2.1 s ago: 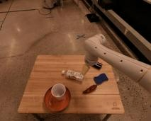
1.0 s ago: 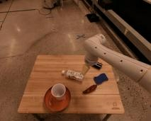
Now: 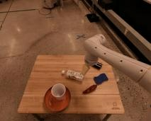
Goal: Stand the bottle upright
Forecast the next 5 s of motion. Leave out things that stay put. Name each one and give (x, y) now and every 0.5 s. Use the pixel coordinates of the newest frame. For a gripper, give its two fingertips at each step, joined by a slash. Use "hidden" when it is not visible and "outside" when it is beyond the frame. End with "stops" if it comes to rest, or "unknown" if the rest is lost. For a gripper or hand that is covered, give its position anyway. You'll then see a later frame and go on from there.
clear plastic bottle with white label: (73, 75) (73, 75) (73, 75) (73, 75) (73, 75) (73, 75) (73, 75) (74, 72) (74, 68) (73, 67) (73, 65)
robot's right gripper: (93, 66)/(83, 75) (92, 65)/(82, 76) (85, 65)/(78, 77) (80, 66)/(76, 79) (73, 69)/(70, 81) (71, 68)/(69, 81) (70, 71)/(69, 79) (71, 72)/(71, 73) (70, 66)/(70, 67) (70, 65)/(69, 65) (71, 63)/(70, 64)

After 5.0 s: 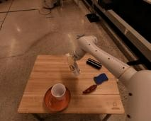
clear plastic bottle with white label: (73, 65) (76, 67) (78, 69) (77, 67) (76, 65) (75, 64) (74, 63) stops
robot's right gripper: (71, 63)/(70, 64) (74, 65)/(73, 65) (76, 66)/(75, 66) (75, 62)/(74, 62) (74, 61)/(74, 62) (74, 61)/(74, 62) (72, 60)/(72, 61) (74, 60)/(73, 60) (76, 57)/(73, 61) (78, 56)/(71, 64) (78, 57)/(72, 65)

